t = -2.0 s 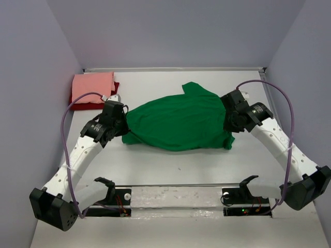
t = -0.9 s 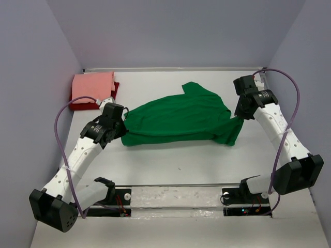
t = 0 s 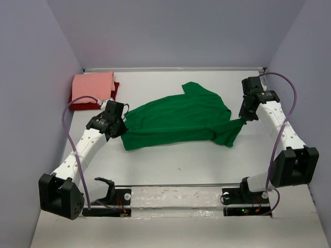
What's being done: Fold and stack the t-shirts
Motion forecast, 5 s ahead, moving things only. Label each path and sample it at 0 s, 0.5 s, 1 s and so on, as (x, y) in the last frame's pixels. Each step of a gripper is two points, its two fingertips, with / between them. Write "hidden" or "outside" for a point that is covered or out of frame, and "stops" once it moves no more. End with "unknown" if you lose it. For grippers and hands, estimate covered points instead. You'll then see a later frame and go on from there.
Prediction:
robot's left gripper: (122, 132)/(122, 132) (125, 129)/(125, 129) (127, 127)/(127, 127) (128, 128)/(129, 127) (119, 128)/(135, 122) (119, 131)/(135, 124) (137, 99)/(137, 99) (125, 107)/(127, 105) (120, 105)/(124, 101) (120, 111)/(124, 109) (125, 115)/(130, 110)
robot's right gripper: (248, 119)/(248, 119) (244, 113)/(244, 113) (242, 111)/(242, 111) (240, 111)/(240, 111) (232, 110)/(245, 112) (224, 126)/(236, 130) (224, 96)/(224, 96) (223, 86)/(223, 86) (227, 90)/(227, 90) (229, 83)/(229, 83) (229, 81)/(229, 81)

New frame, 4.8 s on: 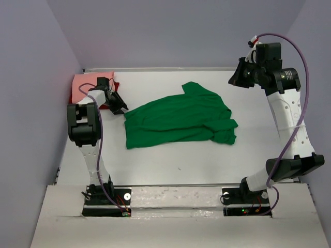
robot's left gripper: (124, 114)/(128, 110) (125, 116)/(130, 111) (115, 119)/(121, 115) (124, 118)/(129, 113) (130, 117)/(130, 117) (123, 111)/(123, 111) (122, 103)/(122, 103) (124, 92)/(124, 92) (121, 89)/(121, 89) (112, 95)/(124, 88) (119, 104)/(135, 98)
robot's right gripper: (229, 81)/(229, 81) (230, 79)/(230, 79) (232, 75)/(232, 75) (231, 74)/(231, 74) (232, 73)/(232, 73) (228, 82)/(228, 82) (222, 98)/(222, 98) (221, 98)/(221, 98) (220, 98)/(220, 98) (220, 101)/(226, 103) (220, 136)/(226, 139)

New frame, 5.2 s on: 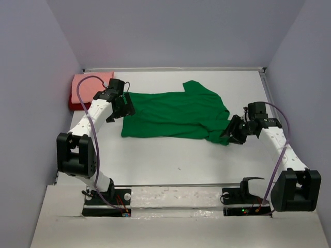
robot's left gripper: (115, 121)/(131, 115) (117, 128)/(133, 123) (119, 139)/(134, 133) (121, 141)/(135, 135) (124, 138)/(133, 135) (129, 136)/(129, 136) (130, 134)/(130, 134) stops
robot's right gripper: (221, 136)/(227, 140) (230, 125)/(235, 131) (234, 114)/(238, 119) (233, 115)/(236, 120) (230, 130)/(234, 135) (232, 131)/(237, 135) (217, 134)/(221, 139) (231, 128)/(237, 131) (229, 139)/(234, 142) (222, 138)/(227, 141) (225, 137)/(230, 140)

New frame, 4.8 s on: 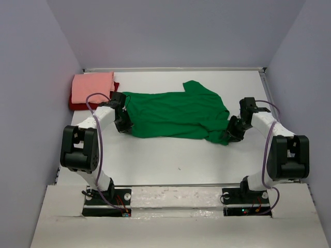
green t-shirt: (178, 114) (178, 114) (177, 116) (176, 119) (175, 120) (174, 122) stops
robot's left gripper: (131, 132)/(131, 132) (132, 132)/(132, 132) (131, 132)/(131, 132) (121, 135)/(121, 135) (119, 140)/(119, 140) (119, 141)/(119, 141) (114, 153)/(127, 144) (114, 132)/(128, 125) (125, 107)/(135, 103) (131, 90)/(136, 88) (128, 97)/(133, 95)
robot's right gripper: (222, 138)/(227, 141) (225, 140)/(230, 143) (227, 139)/(227, 139) (232, 141)/(232, 141) (239, 143)/(239, 143) (235, 143)/(236, 143) (232, 133)/(242, 142) (229, 112)/(239, 117) (216, 89)/(225, 92) (208, 91)/(208, 91) (208, 107)/(208, 107)

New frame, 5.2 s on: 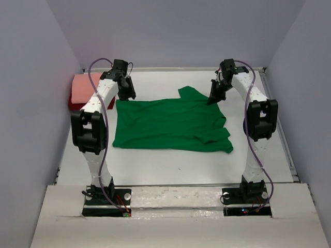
robot's left gripper: (129, 100)/(134, 98) (128, 106)/(134, 105) (129, 109)/(131, 109) (130, 109)/(130, 109) (131, 109)/(131, 109) (133, 108)/(133, 108) (134, 113)/(134, 113) (133, 119)/(133, 119) (132, 119)/(132, 119) (131, 113)/(131, 113) (125, 104)/(129, 103)
robot's right gripper: (208, 104)/(208, 104) (211, 109)/(211, 109) (208, 110)/(212, 110) (210, 105)/(210, 105) (210, 110)/(210, 110) (209, 112)/(209, 112) (210, 115)/(210, 115) (211, 120)/(211, 120) (211, 120)/(211, 120) (211, 119)/(211, 119) (211, 115)/(211, 115)

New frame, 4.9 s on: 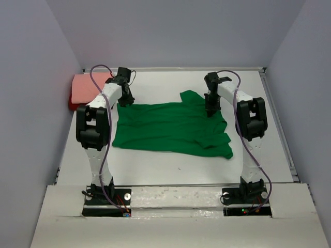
robot's left gripper: (126, 106)/(130, 105) (128, 106)/(130, 105) (137, 127)/(137, 127) (137, 130)/(137, 130) (135, 131)/(135, 131) (131, 137)/(131, 137) (132, 139)/(132, 139) (133, 146)/(133, 146) (131, 125)/(131, 125) (134, 106)/(134, 106) (125, 92)/(125, 92)
robot's right gripper: (210, 116)/(210, 116) (211, 105)/(211, 105) (208, 110)/(208, 110) (214, 132)/(214, 132) (214, 146)/(214, 146) (211, 145)/(211, 145) (209, 147)/(209, 147) (211, 157)/(211, 157) (210, 147)/(210, 147) (200, 109)/(206, 110) (210, 96)/(214, 97)

